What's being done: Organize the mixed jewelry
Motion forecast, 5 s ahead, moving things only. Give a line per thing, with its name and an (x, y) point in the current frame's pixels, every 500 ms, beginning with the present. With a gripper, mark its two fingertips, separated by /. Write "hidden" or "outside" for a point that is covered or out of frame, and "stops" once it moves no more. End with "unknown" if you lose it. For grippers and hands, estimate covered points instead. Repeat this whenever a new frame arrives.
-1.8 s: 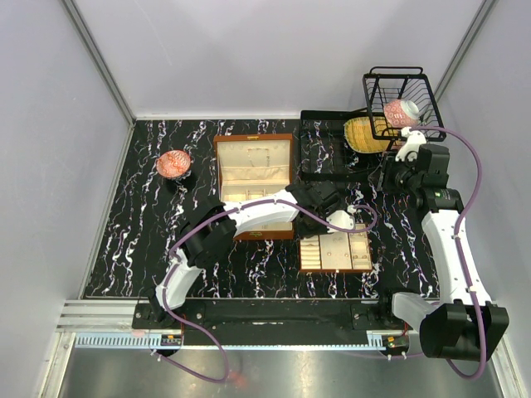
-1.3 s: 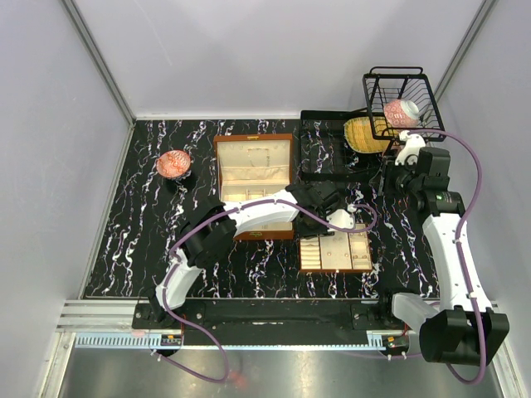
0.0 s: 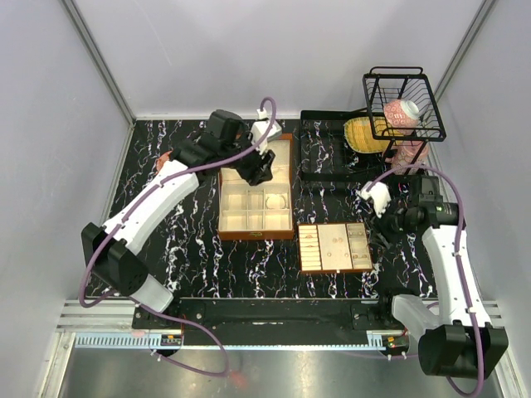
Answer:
cream jewelry insert tray: (334, 248) (334, 248) (334, 248) (334, 248) (335, 248) (337, 245) (338, 244) (335, 228) (324, 209) (294, 201) (266, 196)
robot's left gripper: (264, 165)/(272, 177) (220, 147)/(242, 159) (204, 145)/(228, 153) (201, 147)/(224, 155) (201, 151)/(223, 158) (200, 153)/(221, 160) (197, 153)/(218, 159) (193, 152)/(214, 156) (183, 147)/(205, 150) (175, 148)/(197, 149) (170, 150)/(192, 150)
robot's right gripper: (371, 239)/(377, 231) (368, 274)/(371, 264) (364, 274)/(364, 267) (360, 271)/(360, 268) (361, 272)/(361, 269) (360, 270)/(360, 270) (362, 270)/(362, 270) (362, 253)/(362, 253) (351, 234)/(351, 234) (318, 220)/(318, 220) (292, 216)/(292, 216)

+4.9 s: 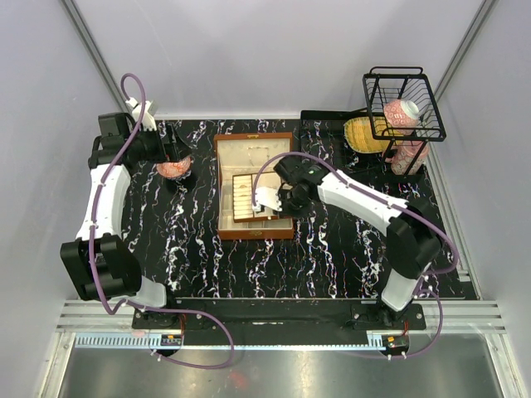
cream jewelry insert tray: (267, 196) (258, 200) (256, 203) (256, 205) (256, 206) (256, 207) (256, 208) (256, 208) (256, 208) (256, 208) hidden
brown hinged jewelry box: (255, 187) (255, 187) (255, 187) (255, 187) (255, 187) (255, 187) (255, 187) (255, 187) (255, 188) (255, 197) (255, 209)
robot's left gripper: (170, 151)/(192, 150) (171, 150)/(192, 150) (171, 150)/(192, 151) (173, 153)/(193, 154) (174, 155)/(194, 155) (175, 156)/(195, 156) (176, 157)/(195, 157) (181, 155)/(199, 157) (217, 141)/(233, 150) (224, 160)/(236, 173) (226, 176)/(240, 198)
robot's right gripper: (294, 216)/(294, 216) (283, 220)/(283, 220) (280, 224)/(280, 224) (279, 225)/(279, 225) (279, 227)/(279, 227) (279, 227)/(279, 227) (277, 230)/(277, 219) (275, 220)/(277, 205) (299, 201)/(304, 185) (314, 214)/(320, 199) (321, 215)/(328, 201)

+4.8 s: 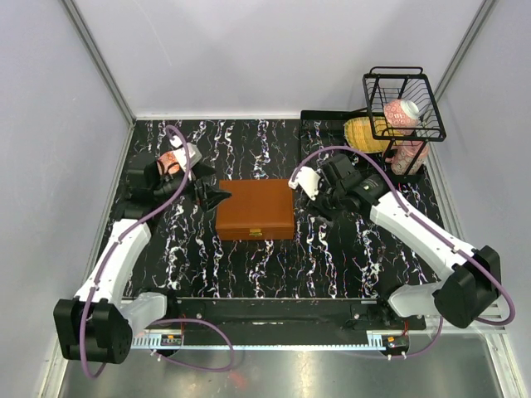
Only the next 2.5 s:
robot's left gripper: (218, 171)/(232, 192) (243, 191)/(257, 213) (247, 198)/(261, 221) (228, 182)/(247, 203) (181, 140)/(211, 149) (150, 124)/(184, 126)
robot's right gripper: (319, 217)/(326, 203) (328, 209)/(337, 195) (333, 210)/(342, 196) (335, 205)/(351, 188) (364, 135)/(397, 127) (382, 118)/(418, 118)

